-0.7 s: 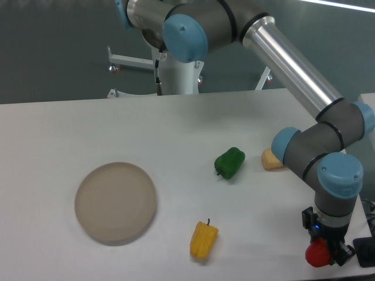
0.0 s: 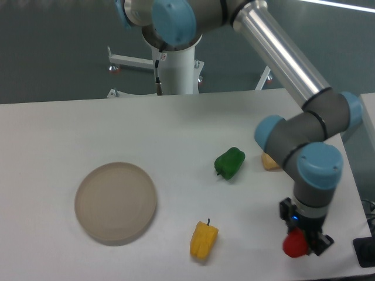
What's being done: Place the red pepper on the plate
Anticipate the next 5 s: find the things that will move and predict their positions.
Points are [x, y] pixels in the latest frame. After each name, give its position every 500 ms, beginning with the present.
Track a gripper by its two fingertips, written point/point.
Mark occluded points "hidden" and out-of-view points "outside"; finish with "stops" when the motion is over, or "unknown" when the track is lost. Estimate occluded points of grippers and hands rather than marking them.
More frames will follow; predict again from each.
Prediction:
red bell pepper: [297, 242] [240, 226] [183, 211] [137, 197] [121, 191] [113, 190] [113, 191] [113, 193] [114, 193] [115, 192] [116, 191]
gripper: [308, 250]/[292, 234] [258, 229]/[242, 215] [192, 221]/[174, 210] [148, 201]/[131, 192] [133, 194]/[117, 185] [124, 193]/[108, 184] [124, 195]/[109, 186] [124, 197]/[109, 187] [125, 197]/[109, 187] [127, 198]/[107, 185] [129, 196]/[105, 181]

